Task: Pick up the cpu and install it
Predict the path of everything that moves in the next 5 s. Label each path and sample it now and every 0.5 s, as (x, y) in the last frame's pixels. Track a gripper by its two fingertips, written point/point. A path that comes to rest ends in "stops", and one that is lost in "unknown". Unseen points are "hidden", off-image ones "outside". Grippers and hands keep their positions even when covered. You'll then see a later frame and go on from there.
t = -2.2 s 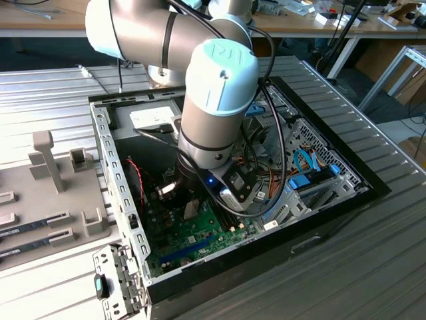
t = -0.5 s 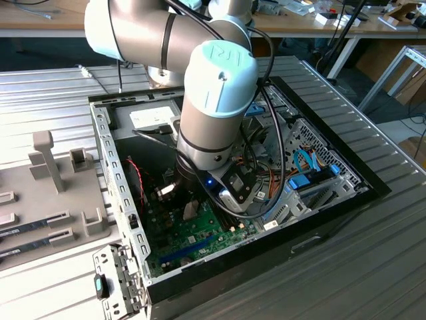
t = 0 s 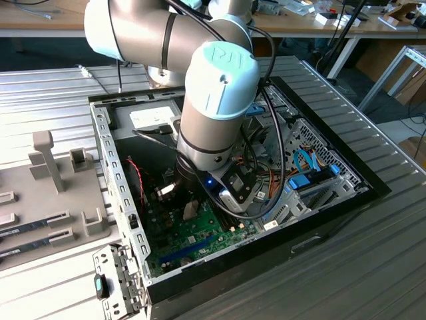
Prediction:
gripper: (194, 206)/(181, 210) (194, 206)/(181, 210) (194, 205)/(180, 210) (194, 206)/(181, 210) (195, 207)/(181, 212) (195, 208)/(182, 212) (198, 207)/(179, 213) (199, 205)/(179, 212) (200, 202)/(179, 209) (199, 202)/(194, 204) (207, 196)/(207, 196)

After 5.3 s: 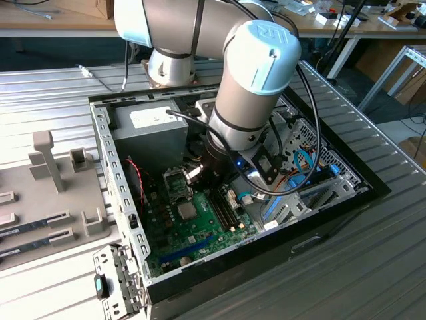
gripper: (209, 195)/(208, 195) (209, 194)/(209, 194) (206, 188)/(205, 189) (202, 177)/(202, 177) (202, 172)/(202, 173) (200, 172)/(200, 172) (198, 173)/(198, 173) (197, 174)/(196, 174) stops

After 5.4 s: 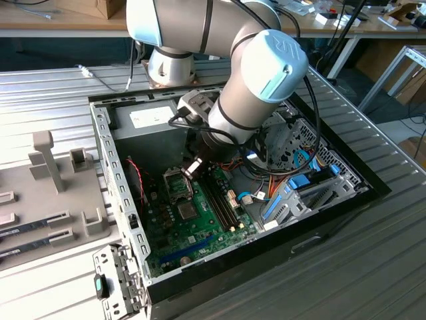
gripper: (194, 176)/(193, 176) (193, 171)/(193, 171) (194, 167)/(194, 167) (192, 168)/(192, 168) stops

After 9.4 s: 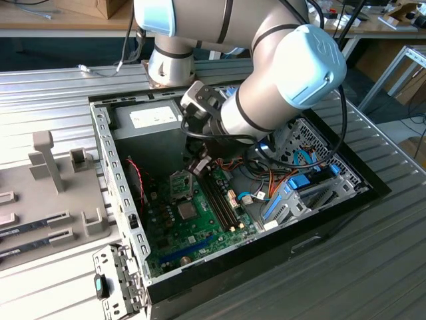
metal CPU socket retention frame: (181, 186) (181, 186) (181, 186) (181, 186) (181, 187) (182, 189) (182, 190) (183, 193) (184, 198) (185, 202) (186, 207)
gripper: (191, 164)/(191, 165) (192, 166)/(192, 166) (192, 164)/(192, 165) (192, 164)/(192, 164) (193, 166)/(193, 167) (195, 170)/(195, 170) (196, 172)/(196, 172) (197, 174)/(197, 175) (198, 176)/(197, 176) (199, 180)/(199, 181) (199, 182)/(199, 182)

